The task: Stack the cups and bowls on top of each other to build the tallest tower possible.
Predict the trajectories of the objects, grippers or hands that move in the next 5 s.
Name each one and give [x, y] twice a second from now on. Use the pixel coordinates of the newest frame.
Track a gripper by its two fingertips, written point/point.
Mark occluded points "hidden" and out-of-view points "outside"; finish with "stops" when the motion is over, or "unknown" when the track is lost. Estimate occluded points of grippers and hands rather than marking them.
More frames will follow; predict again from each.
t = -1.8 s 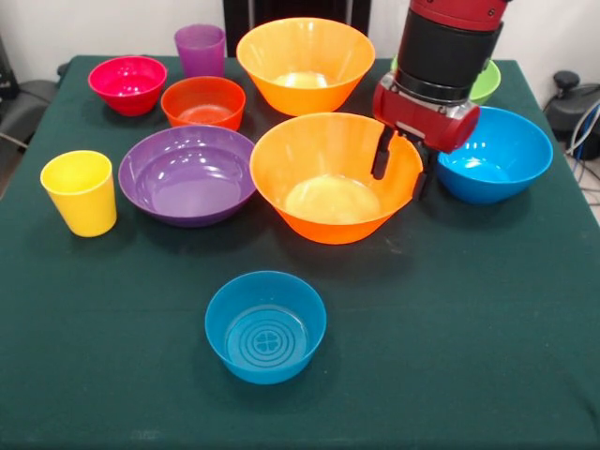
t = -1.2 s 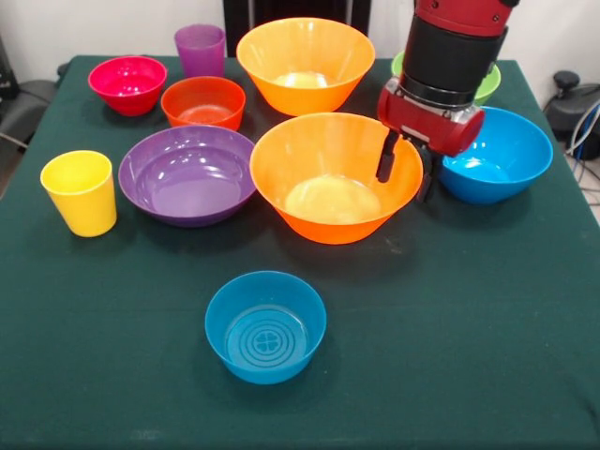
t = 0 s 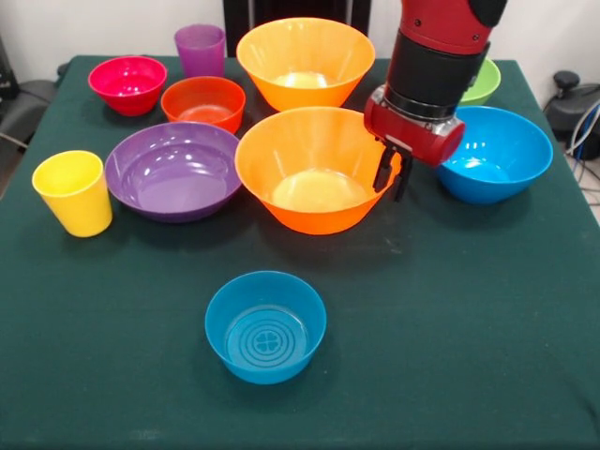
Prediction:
gripper: [389, 197]/[387, 196] [380, 197]/[378, 195] [380, 197]/[377, 195] [380, 197]/[377, 195] [393, 205]/[365, 188] [392, 206]/[364, 188] [392, 206]/[365, 188] [392, 206]/[365, 188] [394, 205]/[366, 188] [398, 205]/[371, 188] [385, 195]/[385, 195]

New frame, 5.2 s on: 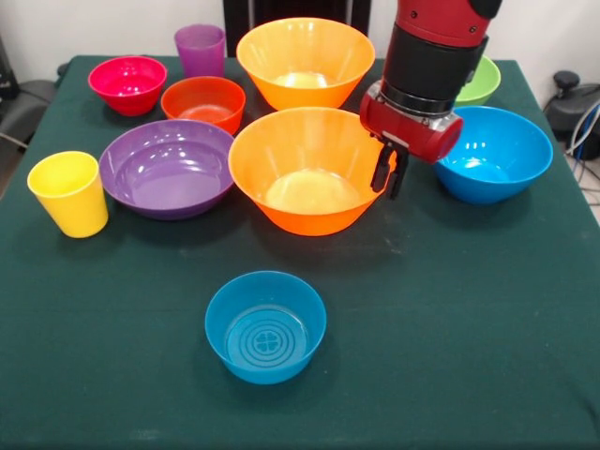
large orange bowl: [312, 169] [311, 168] [347, 160] [366, 147] [357, 135] [358, 132] [376, 160] [419, 187] [489, 217] [571, 274] [598, 314]
gripper: [385, 195]/[385, 195] [385, 189]/[385, 189] [397, 153]/[397, 153] [418, 114]/[418, 114] [416, 91]/[416, 91] [410, 76]/[410, 76] [425, 99]/[425, 99] [460, 119]/[460, 119] [544, 130]/[544, 130] outside outside

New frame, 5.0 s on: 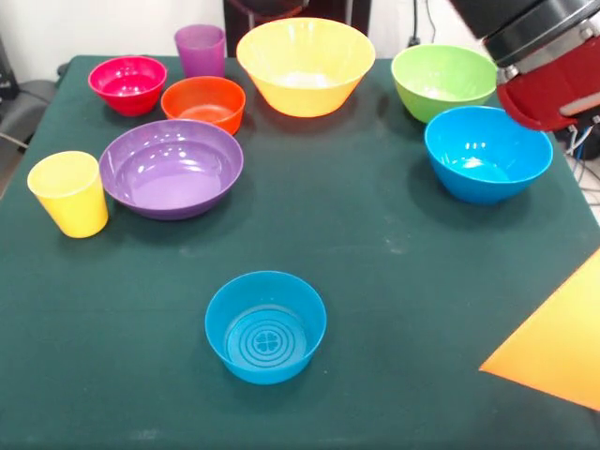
large orange bowl: [598, 314] [598, 303] [598, 286] [598, 278] [590, 270] [567, 268] [583, 262] [598, 242] [598, 239] [598, 259] [598, 268]
gripper: outside outside outside outside outside [591, 153]/[591, 153] outside outside outside outside outside

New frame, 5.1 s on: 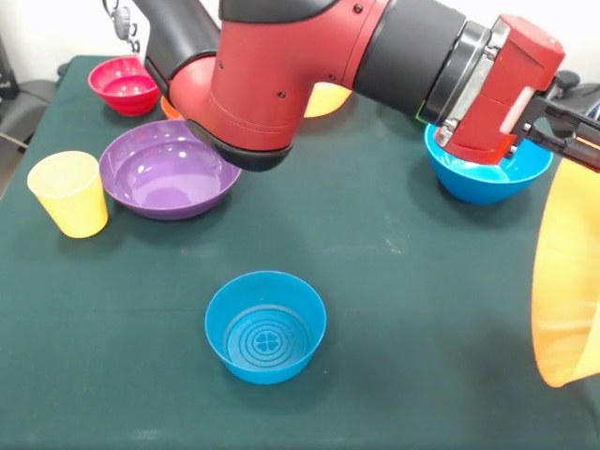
large orange bowl: [598, 268] [584, 268] [565, 270] [555, 267] [564, 258] [567, 249] [550, 249] [541, 252] [539, 254] [538, 256] [525, 259]
gripper: outside outside [586, 141]/[586, 141] [563, 142]/[563, 142] [579, 134]/[579, 134] [578, 133]/[578, 133] [547, 140]/[547, 140] [539, 147]/[539, 147] [539, 148]/[539, 148] [536, 151]/[536, 151] [516, 163]/[516, 163]

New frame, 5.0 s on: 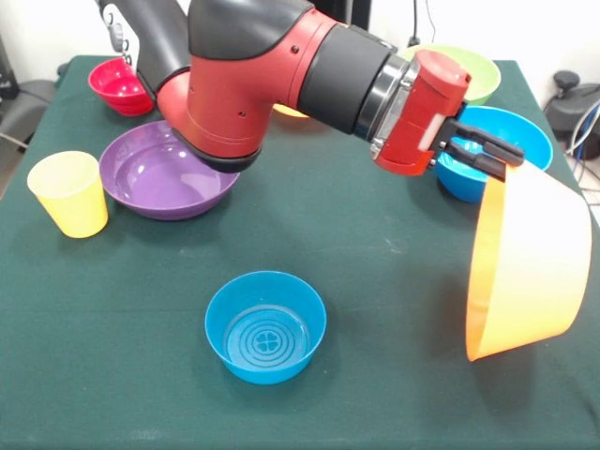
large orange bowl: [526, 259] [515, 260] [511, 258] [507, 255] [495, 254] [474, 256] [461, 259] [451, 262] [436, 264] [420, 267] [406, 272]
gripper: [521, 161]/[521, 161] [498, 167]/[498, 167] [490, 168]/[490, 168] [480, 162]/[480, 162] [462, 161]/[462, 161] [430, 174]/[430, 174] [409, 184]/[409, 184] [395, 191]/[395, 191] [375, 192]/[375, 192] [357, 197]/[357, 197] [341, 201]/[341, 201]

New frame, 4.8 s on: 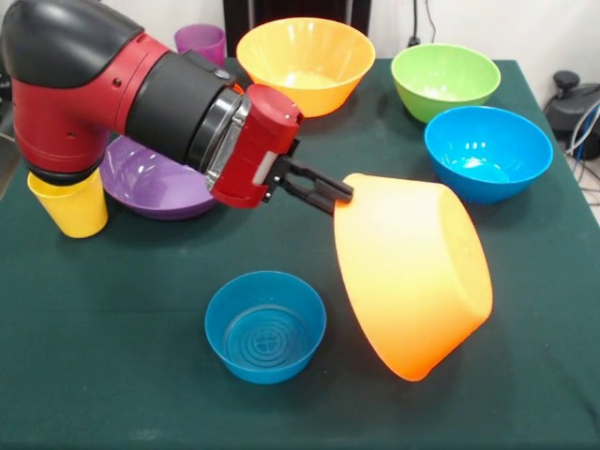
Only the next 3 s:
large orange bowl: [412, 269] [394, 278] [379, 287] [374, 288] [365, 290] [318, 323] [281, 345]
gripper: [344, 200]/[344, 200] [325, 212]/[325, 212] [322, 208]/[304, 238] [320, 208]/[298, 243] [299, 210]/[275, 245] [275, 225]/[247, 258] [264, 238]/[233, 270]

